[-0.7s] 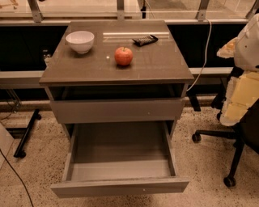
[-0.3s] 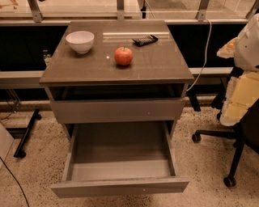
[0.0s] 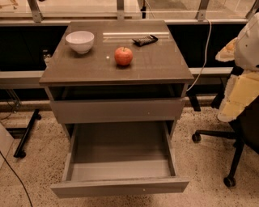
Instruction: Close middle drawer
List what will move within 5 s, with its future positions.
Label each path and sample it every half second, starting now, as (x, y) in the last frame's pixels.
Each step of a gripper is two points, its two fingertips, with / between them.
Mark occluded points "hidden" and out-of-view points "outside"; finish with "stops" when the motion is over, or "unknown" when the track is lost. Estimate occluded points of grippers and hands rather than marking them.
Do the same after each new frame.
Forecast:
robot gripper with yellow fingers: (216, 59)/(223, 119) (207, 87)/(211, 112) (199, 110)/(200, 121) (192, 127)/(191, 135) (186, 139)/(186, 146) (188, 145)/(187, 151) (185, 148)/(184, 154) (177, 161)/(176, 166) (169, 170)/(168, 176) (162, 178)/(161, 183) (157, 182)/(156, 186)

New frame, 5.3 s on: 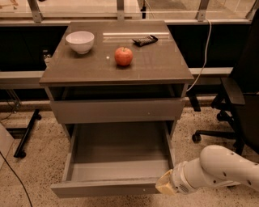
gray wooden drawer: (121, 158) (121, 158) (121, 158) (121, 158) (121, 155) (121, 153) (121, 150) (121, 148) (121, 144) (121, 140) (121, 136)
robot gripper with yellow fingers: (157, 183)/(156, 187) (153, 183)/(152, 188) (150, 184)/(149, 188) (147, 183)/(147, 187) (146, 182)/(146, 186) (146, 179)/(145, 183) (145, 177)/(144, 181) (143, 174)/(143, 178) (140, 170)/(140, 173) (137, 164)/(137, 167) (136, 159)/(136, 162)

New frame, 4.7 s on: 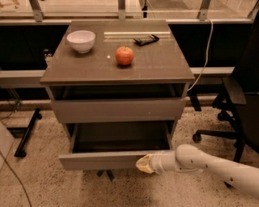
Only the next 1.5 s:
gray wooden drawer: (121, 138) (121, 135) (121, 133) (121, 131)
robot gripper with yellow fingers: (137, 163)/(137, 166) (135, 157)/(135, 160) (135, 154)/(134, 157) (134, 152)/(134, 155)

